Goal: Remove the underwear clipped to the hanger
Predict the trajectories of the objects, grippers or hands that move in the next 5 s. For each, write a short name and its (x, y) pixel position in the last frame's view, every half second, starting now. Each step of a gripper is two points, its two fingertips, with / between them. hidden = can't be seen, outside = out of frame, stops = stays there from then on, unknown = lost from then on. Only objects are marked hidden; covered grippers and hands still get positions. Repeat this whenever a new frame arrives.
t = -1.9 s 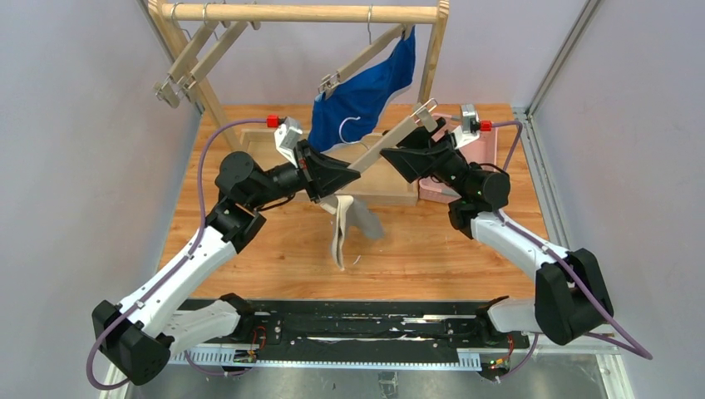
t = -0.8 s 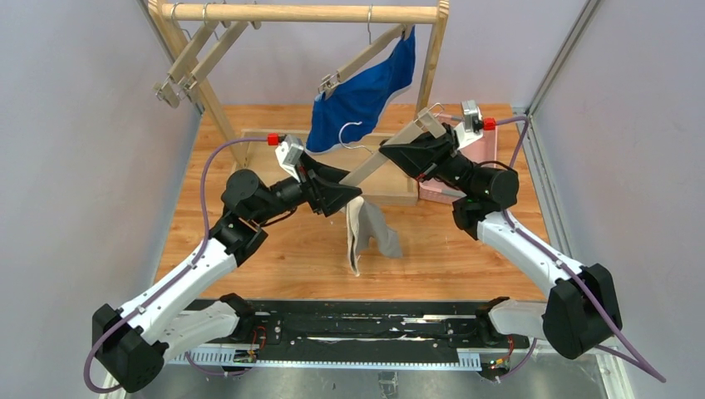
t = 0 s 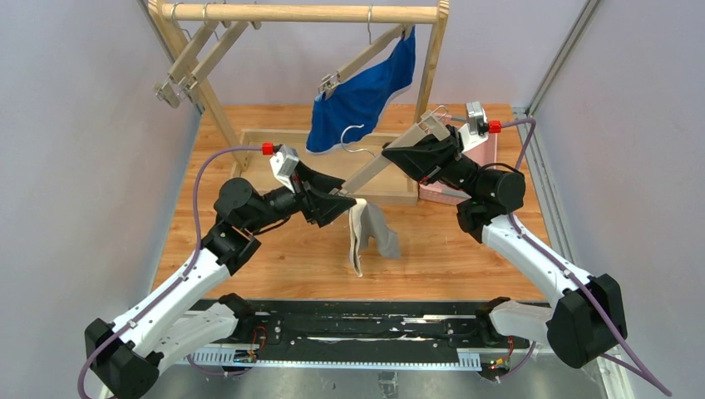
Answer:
grey underwear with cream waistband: (371, 234) (353, 250) (352, 250) (352, 250) (352, 250) (352, 250) (352, 250) (351, 251) (349, 252) (373, 218) (420, 160)
wooden clip hanger: (384, 159) (384, 159) (384, 159) (385, 159) (385, 159) (371, 162) (316, 171) (268, 182) (248, 176) (258, 134) (269, 81)
robot's left gripper: (346, 182)/(355, 199) (349, 192)/(353, 200) (349, 177)/(355, 193) (361, 177)/(365, 188) (363, 185)/(363, 185) (357, 188)/(358, 189) (314, 199)/(314, 199) (261, 217)/(262, 217) (243, 202)/(244, 202) (255, 150)/(255, 150) (263, 105)/(264, 105)
robot's right gripper: (384, 147)/(384, 145) (384, 147)/(384, 144) (383, 148)/(383, 145) (382, 148)/(382, 146) (379, 151)/(379, 148) (377, 165)/(380, 145) (356, 212)/(370, 190) (358, 261)/(374, 236) (370, 261)/(371, 259) (385, 233)/(386, 232) (456, 162)/(458, 162)

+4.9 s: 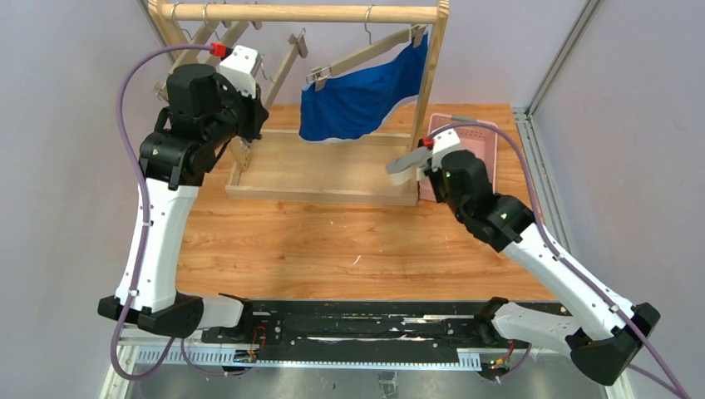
grey underwear with cream waistband: (411, 165) (447, 145) (451, 140) (454, 152) (458, 164) (459, 166) (459, 168) stops
wooden clip hanger: (272, 88) (262, 61) (249, 51) (250, 47) (252, 46) (250, 48) (247, 52) (246, 56) stops
robot's left gripper: (265, 112)/(265, 112) (255, 83)/(255, 84) (246, 66)/(247, 66) (251, 63)/(252, 63) (251, 63)/(252, 63) (246, 64)/(258, 66) (232, 66)/(251, 69) (227, 72)/(247, 75) (214, 72)/(237, 76) (220, 81)/(242, 84) (224, 83)/(244, 86)
robot's right gripper: (438, 174)/(440, 173) (470, 149)/(472, 149) (471, 143)/(473, 143) (463, 163)/(465, 163) (450, 166)/(474, 164) (433, 155)/(451, 152) (423, 153)/(440, 148) (425, 152)/(430, 150) (428, 150)/(429, 150) (422, 150)/(438, 145) (422, 143)/(431, 139)

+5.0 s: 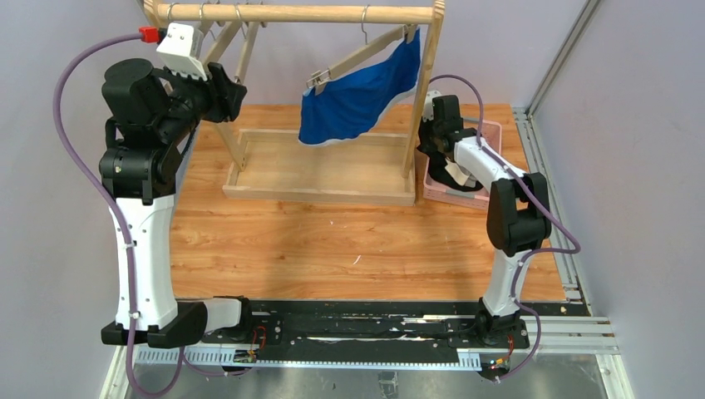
blue underwear: (358, 96) (357, 97) (356, 100) (356, 103) (356, 105) (357, 106) (358, 107) (358, 107) (360, 105) (370, 95) (374, 85)
robot's left gripper: (224, 83)/(244, 87) (227, 85)/(246, 89) (230, 86)/(248, 89) (234, 88)/(249, 92) (253, 97)/(265, 102) (306, 87)/(319, 97) (343, 53)/(358, 61) (354, 47)/(370, 56) (357, 53)/(374, 61) (358, 66)/(369, 71) (360, 68)/(361, 68)
robot's right gripper: (422, 143)/(431, 140) (425, 145)/(428, 144) (427, 145)/(430, 144) (430, 143)/(431, 143) (454, 134)/(455, 134) (477, 158)/(479, 158) (470, 172)/(471, 172) (465, 171)/(475, 171) (472, 160)/(482, 160) (481, 143)/(494, 144) (481, 143)/(494, 143)

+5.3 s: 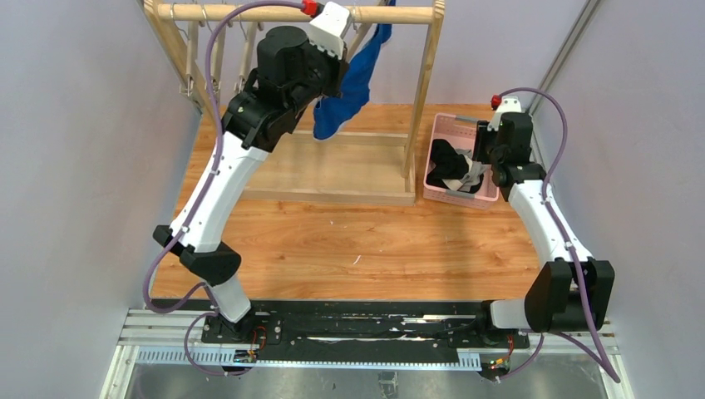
blue underwear: (349, 79) (344, 99) (320, 149) (316, 202) (328, 230) (338, 236) (337, 235) (338, 233) (341, 227) (342, 230) (287, 259)
wooden clip hanger: (351, 47) (344, 61) (326, 116) (326, 170) (342, 197) (352, 204) (351, 201) (351, 199) (352, 194) stops
robot's left gripper: (346, 63)/(347, 63) (332, 83)/(333, 83) (313, 136)/(314, 136) (301, 200)/(301, 201) (319, 215)/(319, 216) (324, 219)/(324, 220) (323, 216)/(323, 217) (324, 215)/(324, 216) (327, 210)/(327, 211) stops
robot's right gripper: (477, 145)/(490, 145) (474, 147)/(487, 147) (467, 151)/(480, 150) (426, 168)/(440, 162) (408, 180)/(412, 155) (395, 194)/(392, 171) (392, 190)/(390, 178) (392, 187)/(391, 179) (391, 193)/(390, 174) (389, 183)/(389, 178) (390, 181)/(395, 158)

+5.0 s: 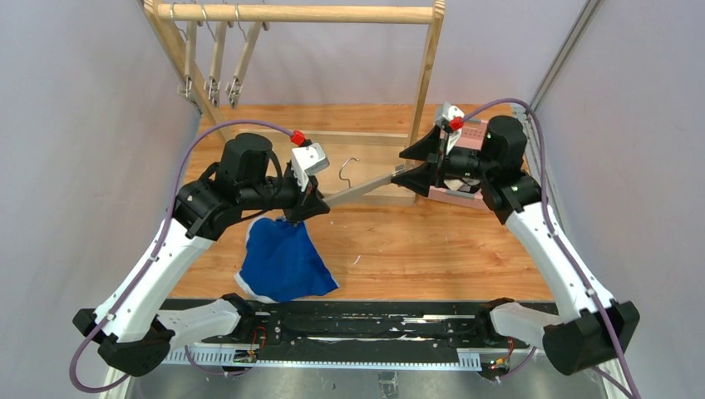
blue underwear: (283, 261) (333, 244) (354, 243) (363, 233) (366, 228) (368, 227) (370, 225) (370, 225) (370, 226) (370, 232) (377, 253)
wooden clip hanger: (352, 192) (360, 168) (370, 151) (375, 141) (379, 141) (381, 144) (384, 147) (386, 148) stops
robot's left gripper: (329, 207)/(330, 208) (338, 191)/(339, 192) (357, 184)/(357, 185) (365, 168)/(365, 168) (370, 170)/(370, 170) (375, 173)/(375, 173) (371, 168)/(375, 178) (344, 180)/(355, 197) (347, 184)/(358, 202) (352, 188)/(357, 198) (355, 185)/(361, 201)
robot's right gripper: (391, 178)/(398, 155) (404, 166)/(421, 150) (394, 150)/(400, 135) (393, 151)/(392, 135) (384, 144)/(381, 126) (372, 141)/(371, 132) (371, 141)/(371, 138) (374, 144)/(373, 141) stops

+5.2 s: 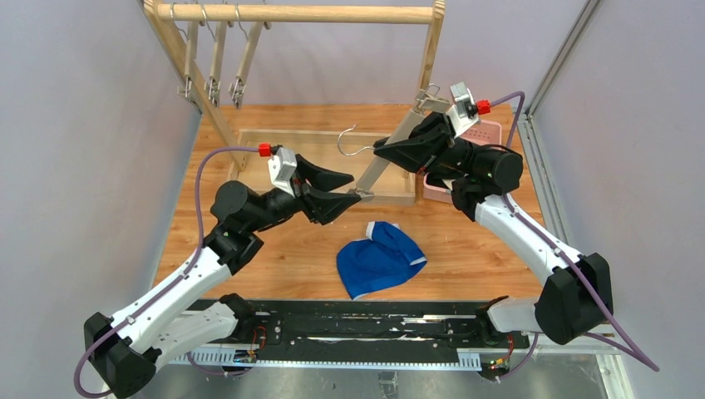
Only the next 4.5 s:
wooden clip hanger: (392, 148) (391, 147) (389, 145) (349, 134) (337, 141) (338, 139) (349, 123) (355, 110) (344, 99) (328, 78)
robot's left gripper: (353, 177)/(360, 195) (364, 170)/(370, 183) (372, 180)/(373, 181) (336, 169)/(336, 169) (315, 184)/(316, 184) (322, 171)/(323, 171) (339, 156)/(340, 156) (343, 136)/(344, 136) (334, 131)/(334, 131) (320, 102)/(320, 102)
robot's right gripper: (375, 147)/(374, 143) (373, 149)/(372, 145) (373, 152)/(371, 139) (374, 184)/(382, 163) (380, 261)/(395, 244) (377, 273)/(391, 255) (399, 218)/(400, 217) (401, 216)/(429, 201) (380, 266)/(401, 249) (387, 261)/(389, 260)

